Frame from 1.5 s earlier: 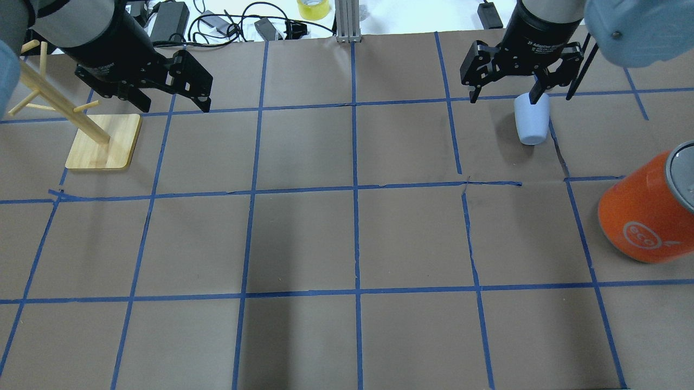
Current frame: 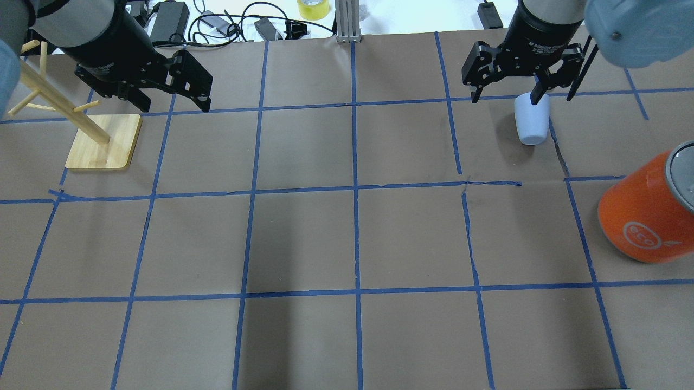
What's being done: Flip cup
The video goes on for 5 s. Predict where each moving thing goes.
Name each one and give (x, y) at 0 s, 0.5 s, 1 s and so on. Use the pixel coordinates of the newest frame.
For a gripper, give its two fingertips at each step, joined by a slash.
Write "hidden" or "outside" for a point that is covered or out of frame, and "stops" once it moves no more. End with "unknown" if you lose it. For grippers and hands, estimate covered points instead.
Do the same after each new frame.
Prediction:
light blue cup: (531, 118) (531, 118) (531, 118) (531, 118) (531, 116) (530, 114) (501, 104) (462, 90) (406, 95) (356, 113) (333, 131)
robot's left gripper: (151, 107)/(206, 106) (151, 107)/(205, 107) (135, 106)/(192, 109) stops
robot's right gripper: (476, 99)/(531, 101) (494, 108)/(548, 109) (525, 121)/(573, 126) (513, 123)/(554, 128) (517, 126)/(555, 131) (516, 121)/(551, 127) (516, 107)/(547, 110) (470, 97)/(501, 92) (400, 107)/(425, 92) (348, 136)/(361, 110) (325, 155)/(330, 127)

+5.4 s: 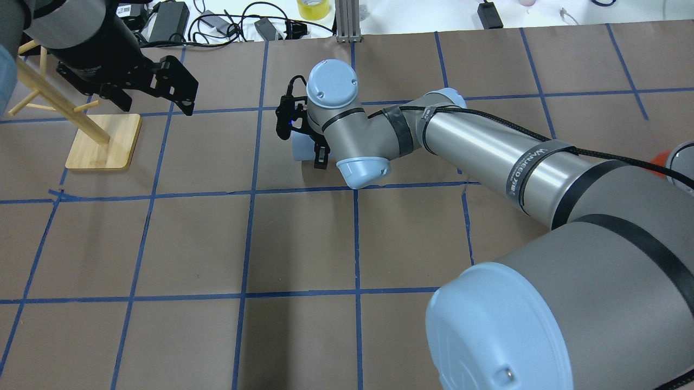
light blue cup: (316, 145) (314, 157) stops
robot's left gripper: (132, 107)/(189, 110) (132, 107)/(189, 110) (134, 107)/(191, 109) (130, 108)/(187, 110) (148, 122)/(199, 120) (201, 150)/(235, 138) (252, 158)/(274, 140) (276, 161)/(292, 139) (291, 162)/(304, 141) (304, 160)/(314, 139) (310, 156)/(317, 142)
robot's right gripper: (320, 162)/(323, 134) (320, 170)/(322, 142) (320, 175)/(322, 140) (325, 157)/(335, 123) (375, 127)/(406, 104) (448, 112)/(492, 100) (507, 105)/(559, 102) (515, 101)/(572, 100) (471, 105)/(527, 106) (460, 137)/(515, 138) (473, 136)/(530, 135)

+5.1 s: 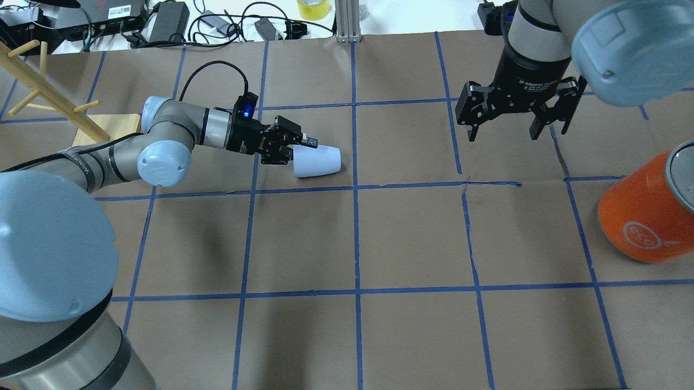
light blue cup: (318, 160) (315, 151) (272, 139) (224, 127) (200, 130) stops
robot's left gripper: (312, 154)/(317, 145) (312, 140)/(312, 139) (284, 129)/(285, 128) (238, 126)/(239, 126) (214, 131)/(216, 131) (208, 130)/(212, 131) (185, 108)/(219, 117) (166, 105)/(214, 113) (147, 98)/(204, 102) (132, 94)/(191, 98) (126, 98)/(185, 101)
robot's right gripper: (473, 133)/(530, 132) (472, 119)/(529, 119) (472, 112)/(528, 111) (471, 109)/(528, 109) (472, 108)/(529, 107) (473, 108)/(530, 107) (473, 108)/(530, 107) (474, 109)/(531, 108) (473, 109)/(531, 108) (477, 108)/(534, 107) (480, 110)/(537, 109)

